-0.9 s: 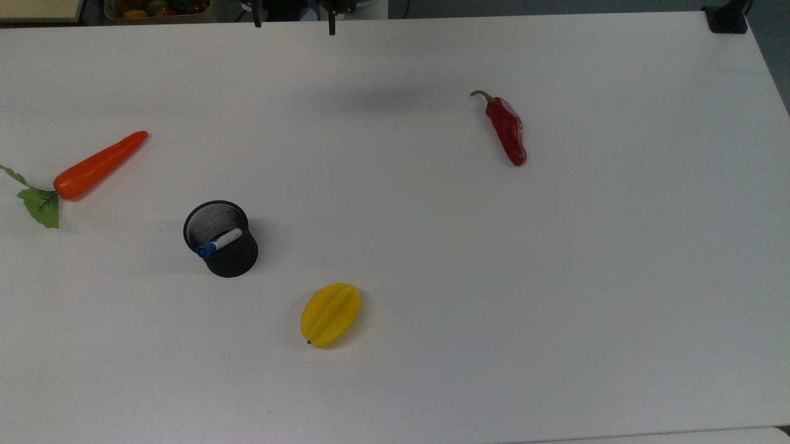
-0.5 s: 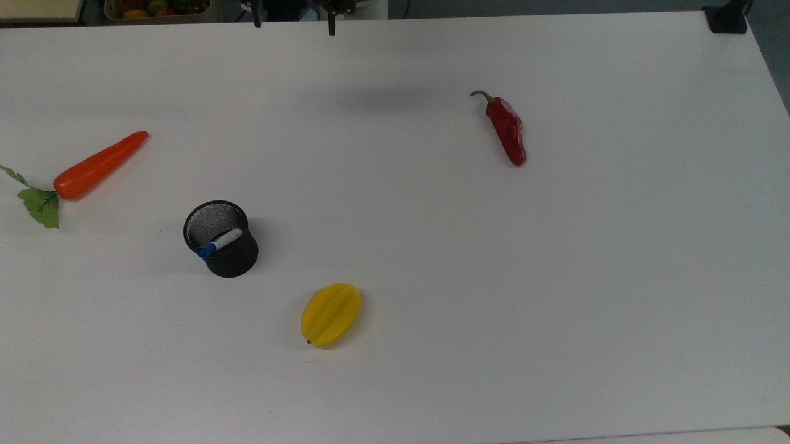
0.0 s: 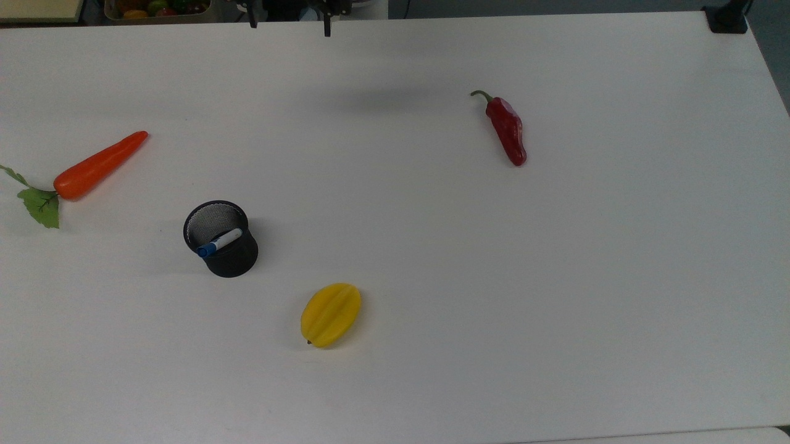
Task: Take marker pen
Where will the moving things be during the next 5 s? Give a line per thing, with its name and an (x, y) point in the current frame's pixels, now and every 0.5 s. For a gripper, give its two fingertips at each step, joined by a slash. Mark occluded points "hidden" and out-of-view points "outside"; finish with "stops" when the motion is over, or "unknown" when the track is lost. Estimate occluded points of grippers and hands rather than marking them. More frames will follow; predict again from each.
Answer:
white marker pen with blue cap: (222, 242) (222, 242) (222, 242) (222, 242) (222, 242) (221, 242) (213, 240) (187, 215) (207, 162) (287, 130) (357, 117)
gripper: (257, 25)/(324, 32) (216, 68)/(284, 78) (172, 151)/(238, 165) (172, 215)/(232, 227) (184, 240)/(227, 248) (192, 253)/(214, 257) (192, 254)/(203, 256) (158, 226)/(171, 229) (172, 162)/(185, 165) (284, 146)/(296, 147) (354, 147)/(365, 147)

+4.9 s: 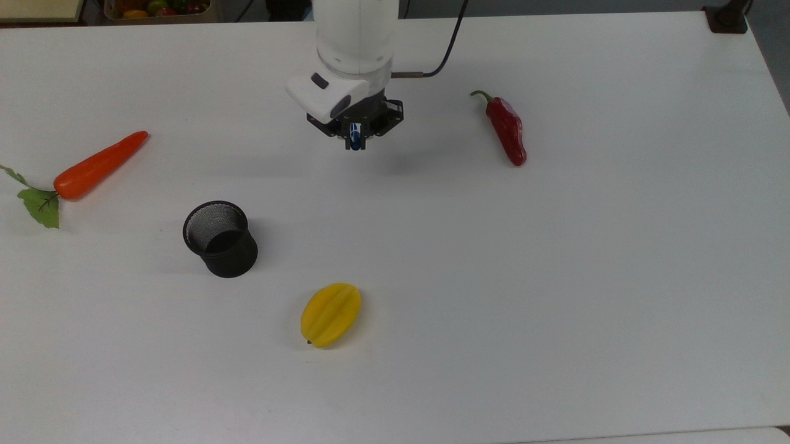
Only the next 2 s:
white marker pen with blue cap: (355, 116) (363, 124) (366, 147) (371, 156) (374, 155)
gripper: (349, 145)/(360, 145) (360, 155)/(371, 155) (349, 156)/(385, 155) (333, 131)/(391, 130) (296, 33)/(361, 36)

